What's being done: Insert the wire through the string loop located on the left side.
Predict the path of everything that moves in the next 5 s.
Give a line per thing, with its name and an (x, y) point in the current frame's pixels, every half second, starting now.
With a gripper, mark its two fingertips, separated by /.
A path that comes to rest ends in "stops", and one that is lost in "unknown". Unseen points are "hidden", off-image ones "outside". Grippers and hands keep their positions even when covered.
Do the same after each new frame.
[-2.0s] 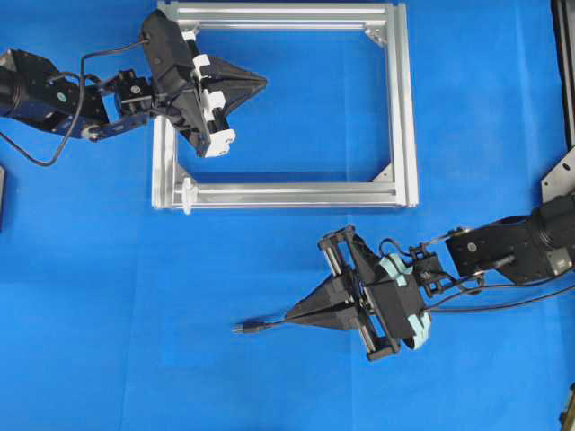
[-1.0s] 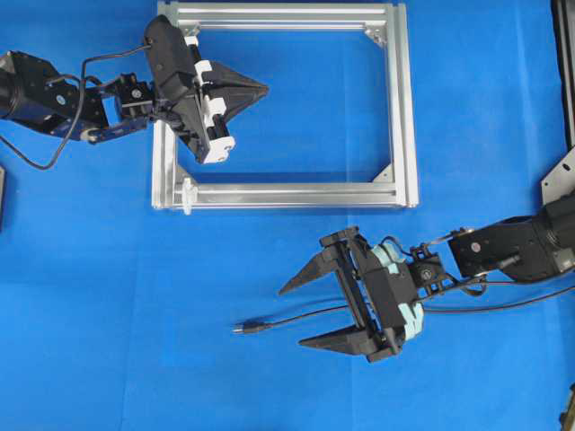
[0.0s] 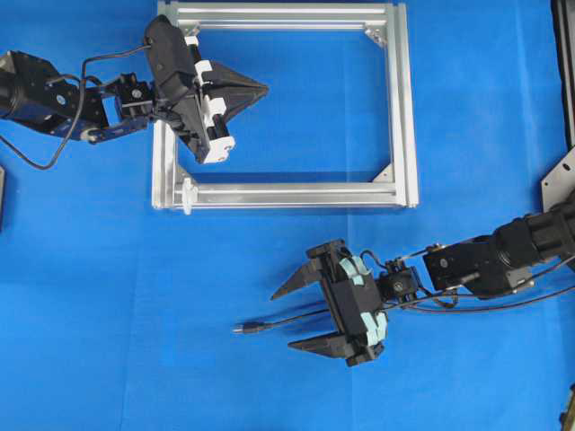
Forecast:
black wire with plug: (404, 308) (404, 307) (404, 307) (405, 306) (405, 305) (406, 305) (406, 283) (408, 244) (409, 234) (394, 241) (388, 245)
robot's right gripper: (290, 353)/(275, 301) (278, 328)/(278, 327) (280, 328)/(280, 327) (288, 324)/(288, 323) (290, 323)/(290, 322) (291, 323)/(290, 322) (290, 310)/(290, 308) (288, 218)/(288, 216) (287, 205)/(287, 204) (244, 208)/(244, 207) (236, 203)/(236, 201)

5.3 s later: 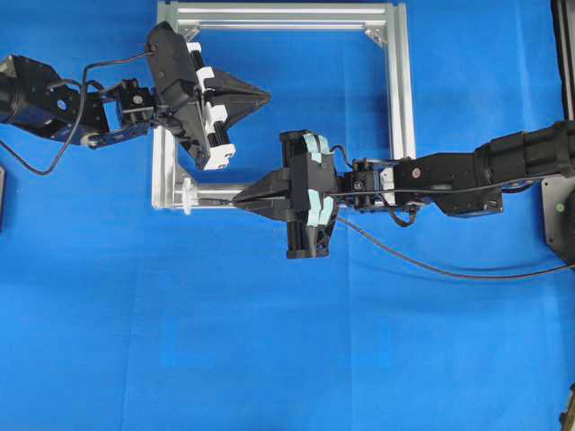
black wire with plug: (385, 248) (385, 248) (385, 248) (385, 248) (379, 247) (367, 244) (361, 243) stops
robot's left gripper: (262, 102)/(263, 106) (262, 102)/(263, 106) (262, 102)/(263, 105) (262, 102)/(263, 106) (262, 102)/(263, 106) (262, 102)/(263, 105) (262, 102)/(263, 106) (252, 103)/(253, 107) (179, 113)/(180, 116) (157, 113)/(158, 117) (158, 186)/(158, 190)
robot's right gripper: (236, 203)/(236, 202) (236, 203)/(236, 202) (236, 203)/(236, 202) (236, 203)/(236, 202) (230, 204)/(230, 202) (198, 199)/(198, 198) (192, 199)/(192, 198) stops

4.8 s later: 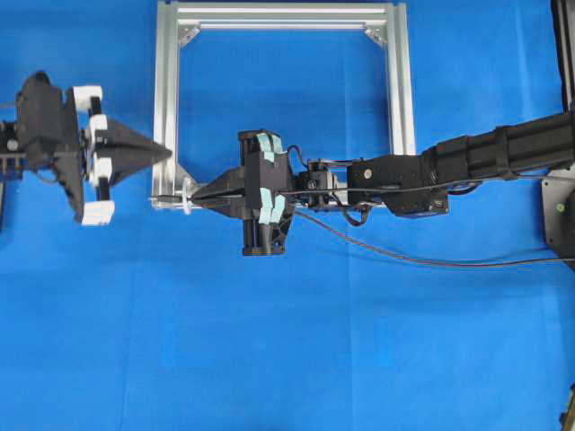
black wire with plug: (361, 243) (361, 243) (361, 243) (361, 243) (361, 243) (361, 243) (361, 243) (361, 243) (361, 243) (359, 243) (345, 246)
robot's left gripper: (159, 156)/(160, 160) (157, 194)/(157, 198) (158, 170)/(154, 225) (166, 175)/(162, 234) (165, 174)/(162, 231) (165, 174)/(162, 231) (165, 190)/(164, 214) (165, 198)/(164, 207) (165, 198)/(164, 207) (164, 198)/(164, 207) (132, 197)/(131, 206)
robot's right gripper: (193, 199)/(193, 198) (192, 199)/(193, 198) (193, 199)/(193, 198) (192, 199)/(192, 197) (193, 199)/(193, 198) (193, 199)/(193, 198) (193, 199)/(193, 198) (193, 198)/(193, 197) (193, 208)/(194, 189) (193, 229)/(196, 169) (192, 232)/(196, 171)

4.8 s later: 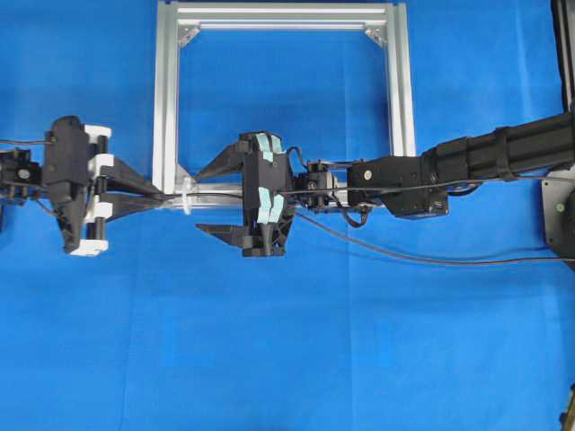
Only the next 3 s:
black wire with plug: (354, 242) (332, 252) (322, 251) (322, 252) (330, 257) stops
robot's left gripper: (150, 197)/(150, 205) (109, 200)/(108, 209) (87, 198)/(86, 207) (81, 198)/(80, 207) (80, 178)/(73, 228) (80, 175)/(72, 227) (66, 158)/(54, 215)
robot's right gripper: (192, 231)/(196, 171) (192, 233)/(196, 172) (192, 232)/(196, 172) (192, 233)/(196, 172) (192, 233)/(196, 172) (193, 233)/(197, 173) (190, 219)/(193, 150)

